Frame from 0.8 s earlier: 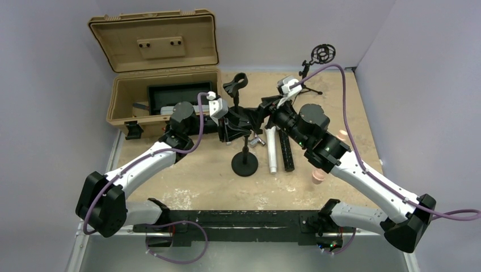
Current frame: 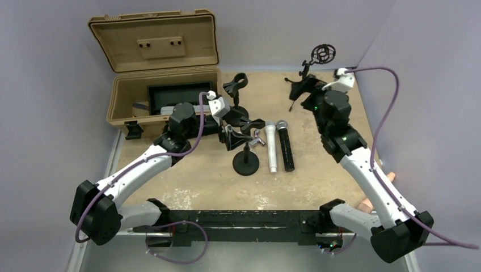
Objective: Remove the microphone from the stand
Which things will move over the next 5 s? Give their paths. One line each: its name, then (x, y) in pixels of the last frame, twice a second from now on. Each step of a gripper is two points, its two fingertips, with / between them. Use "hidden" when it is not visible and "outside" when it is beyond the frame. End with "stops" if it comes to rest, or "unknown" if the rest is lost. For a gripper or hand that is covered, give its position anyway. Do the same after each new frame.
robot's left gripper: (244, 115)/(252, 137) (235, 111)/(247, 135) (232, 111)/(246, 135) (228, 108)/(244, 130) (225, 106)/(243, 127) (224, 106)/(242, 126) (223, 105)/(242, 125) (221, 104)/(240, 123) (219, 103)/(239, 122) (219, 103)/(239, 122) (214, 101)/(235, 119)
robot's right gripper: (294, 83)/(317, 92) (344, 109)/(356, 130) (291, 113)/(307, 115) (266, 122)/(272, 118) (256, 126)/(260, 123) (250, 124)/(253, 123) (250, 123)/(251, 122) (246, 123)/(248, 122) (244, 135)/(247, 134) (243, 136)/(249, 134) (247, 117)/(263, 113)

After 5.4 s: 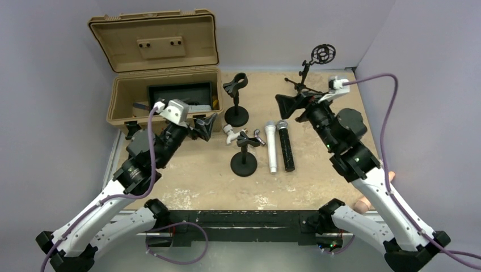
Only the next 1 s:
robot's left gripper: (189, 99)/(215, 112) (138, 111)/(170, 113) (135, 114)/(167, 116)
robot's right gripper: (277, 95)/(300, 91) (321, 84)/(347, 87) (336, 87)/(361, 91)

